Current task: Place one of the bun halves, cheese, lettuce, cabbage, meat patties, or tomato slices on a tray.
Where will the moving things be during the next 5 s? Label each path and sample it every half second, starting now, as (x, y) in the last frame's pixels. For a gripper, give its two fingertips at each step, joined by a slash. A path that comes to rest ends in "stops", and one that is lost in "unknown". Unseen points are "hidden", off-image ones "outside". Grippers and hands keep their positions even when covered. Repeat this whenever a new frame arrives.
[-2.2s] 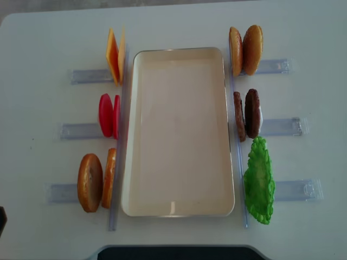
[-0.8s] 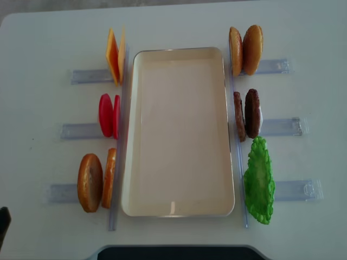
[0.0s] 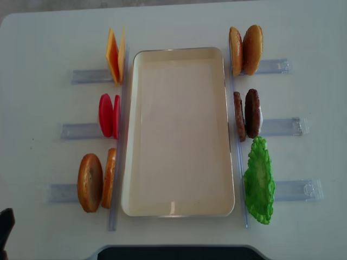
black robot gripper: (11, 209)/(0, 210) (4, 213)/(0, 216) (18, 158)/(0, 164) (31, 154)/(8, 161) (43, 150)/(16, 159) (61, 157)/(35, 164) (91, 173)/(65, 178) (108, 178)/(83, 181) (117, 173)/(93, 177) (124, 174)/(100, 178) (124, 176)/(101, 179)

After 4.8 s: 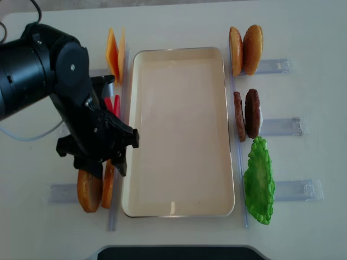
bun half with pale cut face: (109, 178) (109, 178) (109, 178) (108, 179) (107, 179) (107, 180) (107, 153) (100, 135) (112, 127) (133, 120) (152, 116)
black robot gripper: (125, 176)/(101, 179) (124, 177)/(101, 180) (123, 178)/(101, 180) (120, 179)/(100, 180) (116, 180)/(99, 180) (111, 181)/(98, 180) (109, 154)/(97, 154) (101, 137)/(89, 136) (112, 130)/(100, 130) (130, 124)/(119, 124) (148, 120)/(137, 121)

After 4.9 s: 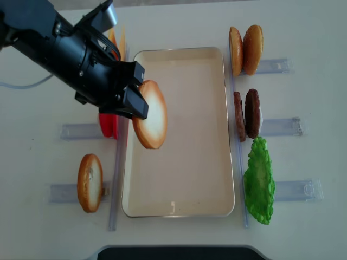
bun half with pale cut face: (150, 114) (167, 127) (173, 120) (191, 119) (190, 134) (188, 149) stops
black robot gripper: (145, 118)/(134, 119) (160, 130)/(150, 130) (168, 124)/(157, 124) (185, 122)/(174, 124) (184, 136)/(174, 137) (183, 150)/(173, 150) stops

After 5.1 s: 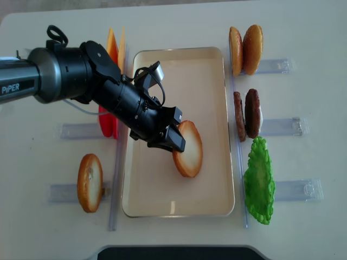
bun half with pale cut face: (188, 148) (187, 151) (182, 154) (177, 157) (176, 157) (173, 159) (173, 157) (179, 156) (182, 156) (181, 158) (180, 160)
black robot gripper: (183, 151)/(173, 152) (183, 153)/(173, 154) (181, 157)/(167, 161) (180, 160)/(161, 168) (179, 160)/(159, 169) (176, 160)/(155, 171) (176, 157)/(155, 169) (182, 155)/(161, 167) (186, 155)/(164, 167) (184, 158)/(160, 170) (179, 151)/(153, 163)

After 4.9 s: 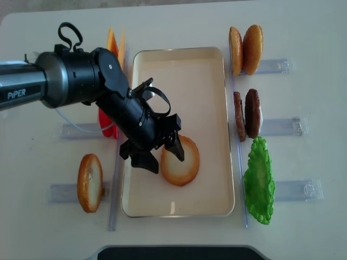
black robot gripper: (183, 160)/(157, 173) (166, 122)/(139, 131) (149, 83)/(120, 89) (130, 50)/(100, 54) (84, 43)/(54, 50) (50, 37)/(19, 45) outside outside outside outside (13, 207)/(0, 208)

